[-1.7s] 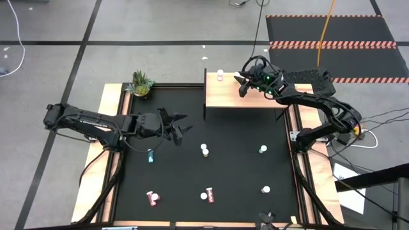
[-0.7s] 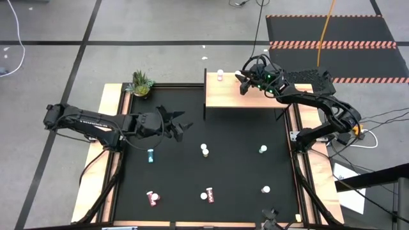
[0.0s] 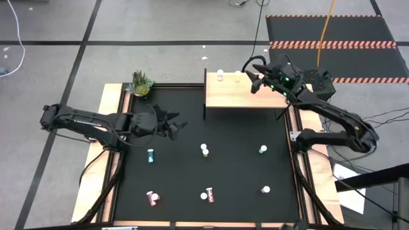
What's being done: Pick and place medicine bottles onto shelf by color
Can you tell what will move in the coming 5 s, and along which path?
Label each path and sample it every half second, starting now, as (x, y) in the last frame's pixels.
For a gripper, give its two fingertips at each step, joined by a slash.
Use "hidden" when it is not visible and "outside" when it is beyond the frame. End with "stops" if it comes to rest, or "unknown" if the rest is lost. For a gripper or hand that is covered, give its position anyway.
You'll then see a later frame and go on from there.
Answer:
blue medicine bottle: (151, 156) hidden hidden hidden hidden (170, 154) (187, 148) (203, 142) (204, 140) (204, 139) (204, 136)
left gripper: (180, 114)/(188, 122) (167, 135)/(164, 142) (157, 153)/(146, 157) (156, 155)/(146, 157) (157, 155)/(151, 158) (171, 152)/(168, 158) (188, 146)/(186, 152) (204, 140)/(203, 146) (204, 139)/(204, 145) (205, 137)/(204, 144) (204, 135)/(206, 143)
right gripper: (245, 71)/(252, 65) (241, 87)/(247, 81) (237, 101)/(243, 95) (236, 104)/(241, 97) (236, 107)/(240, 100) (230, 117)/(233, 109) (219, 130)/(220, 119) (208, 144)/(207, 130) (204, 146)/(203, 132) (203, 142)/(202, 130) (203, 138)/(203, 131)

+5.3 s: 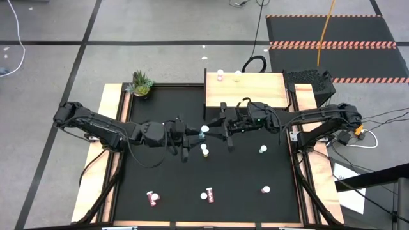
blue medicine bottle: (203, 132) (225, 96) (252, 69) (254, 74) stops
left gripper: (203, 131)/(206, 141) (199, 133)/(203, 147) (197, 132)/(202, 145) (197, 131)/(202, 145) (197, 130)/(202, 144) (196, 129)/(202, 142) (193, 131)/(199, 144) (188, 136)/(191, 150) (183, 141)/(183, 157) (177, 150)/(174, 168) (178, 160)/(176, 177)
right gripper: (203, 134)/(203, 127) (224, 100)/(226, 91) (249, 69)/(254, 65) (251, 73)/(256, 69) (251, 74)/(257, 69) (250, 74)/(257, 68) (248, 79)/(254, 71) (242, 92)/(248, 81) (237, 105)/(242, 92) (230, 117)/(235, 102) (226, 145)/(231, 132)

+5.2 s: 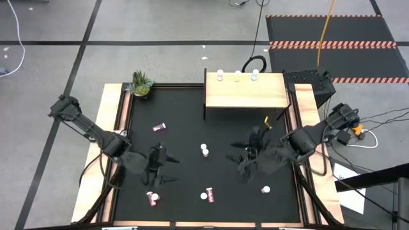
left gripper: (180, 162)/(178, 179) (174, 160)/(175, 176) (163, 154)/(168, 166) (157, 149)/(162, 162) (158, 150)/(161, 162) (165, 158)/(167, 169) (162, 172)/(163, 180) (161, 170)/(161, 177) (157, 166)/(158, 175) (153, 165)/(154, 176) (153, 174)/(152, 186)
right gripper: (226, 157)/(230, 144) (226, 175)/(230, 164) (232, 182)/(237, 171) (232, 179)/(237, 168) (234, 178)/(239, 166) (228, 174)/(234, 162) (207, 195)/(209, 183) (217, 194)/(218, 183) (209, 179)/(211, 168) (202, 169)/(205, 158) (199, 169)/(202, 158)

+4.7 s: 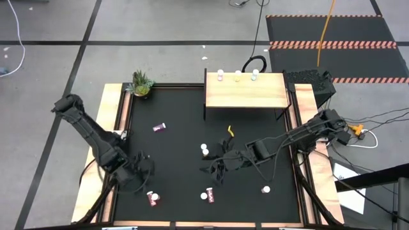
red medicine bottle: (156, 197) (156, 197) (156, 197) (157, 196) (167, 187) (182, 171) (193, 156) (194, 152) (194, 151) (194, 151) (223, 119)
left gripper: (153, 167)/(152, 178) (153, 180)/(153, 192) (155, 191)/(154, 203) (157, 193)/(157, 201) (168, 184)/(167, 191) (183, 168)/(182, 175) (194, 153)/(193, 160) (195, 149)/(194, 156) (195, 148)/(195, 156) (194, 147)/(195, 157) (193, 140)/(195, 153)
right gripper: (199, 169)/(202, 158) (199, 169)/(202, 158) (199, 169)/(202, 158) (199, 169)/(202, 158) (198, 170)/(200, 158) (196, 168)/(197, 155) (193, 161)/(193, 149) (190, 156)/(189, 147) (191, 155)/(190, 148) (191, 155)/(190, 148) (220, 121)/(222, 115)

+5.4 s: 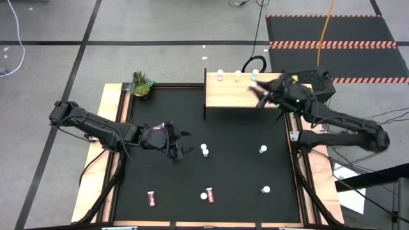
red medicine bottle: (253, 86) (265, 75) (268, 73) stops
left gripper: (191, 134)/(194, 149) (193, 125)/(198, 139) (192, 124)/(197, 137) (190, 122)/(195, 134) (188, 120)/(193, 132) (186, 118)/(190, 129) (173, 112)/(178, 124) (162, 120)/(168, 129) (165, 126)/(169, 136) (177, 133)/(179, 144) (175, 136)/(177, 146)
right gripper: (249, 88)/(254, 81) (262, 74)/(268, 70) (265, 72)/(270, 68) (267, 71)/(274, 66) (269, 70)/(277, 65) (272, 69)/(281, 63) (251, 97)/(254, 90) (237, 116)/(240, 108) (238, 120)/(241, 112) (242, 125)/(244, 118) (244, 132)/(247, 124)

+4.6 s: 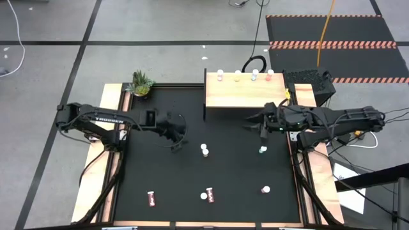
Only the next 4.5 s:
purple medicine bottle: hidden hidden hidden hidden (159, 127) (159, 127) (160, 128) (174, 135) (184, 140) (195, 144)
left gripper: (179, 135)/(181, 145) (174, 136)/(176, 147) (169, 137)/(171, 148) (164, 135)/(167, 146) (159, 123)/(164, 132) (158, 124)/(161, 131) (158, 125)/(162, 132) (173, 132)/(174, 139) (184, 137)/(185, 143) (196, 142)/(195, 148)
right gripper: (242, 127)/(245, 119) (245, 134)/(247, 126) (248, 141)/(250, 133) (249, 146)/(252, 138) (246, 143)/(249, 137) (246, 144)/(249, 137) (238, 139)/(240, 133) (212, 142)/(212, 135) (206, 146)/(205, 137) (201, 150)/(198, 139)

